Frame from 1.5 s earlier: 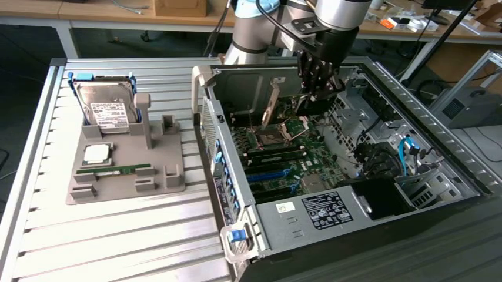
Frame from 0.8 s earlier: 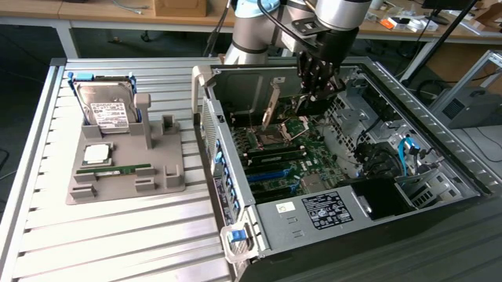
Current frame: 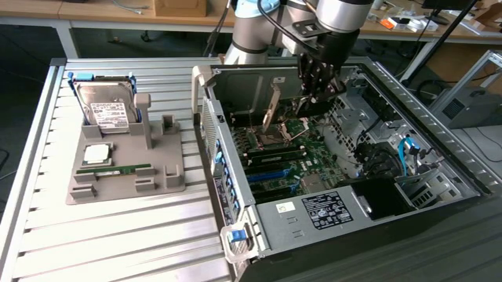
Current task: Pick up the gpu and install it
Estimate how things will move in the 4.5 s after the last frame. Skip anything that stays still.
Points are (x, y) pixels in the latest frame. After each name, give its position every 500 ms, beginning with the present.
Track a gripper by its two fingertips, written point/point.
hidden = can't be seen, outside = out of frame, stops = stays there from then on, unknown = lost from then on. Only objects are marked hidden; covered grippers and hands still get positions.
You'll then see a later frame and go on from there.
graphics card with black fan: (302, 107) (302, 108) (303, 109) (303, 112) (305, 115) (306, 119) (307, 123) (309, 128) (311, 131) (312, 132)
gripper: (305, 100)/(309, 106) (306, 102)/(309, 107) (306, 103)/(310, 109) (307, 106)/(310, 112) (308, 109)/(312, 115) (309, 113)/(313, 119) (310, 116)/(314, 122) (312, 119)/(316, 125) (314, 124)/(318, 130) (316, 128)/(320, 134)

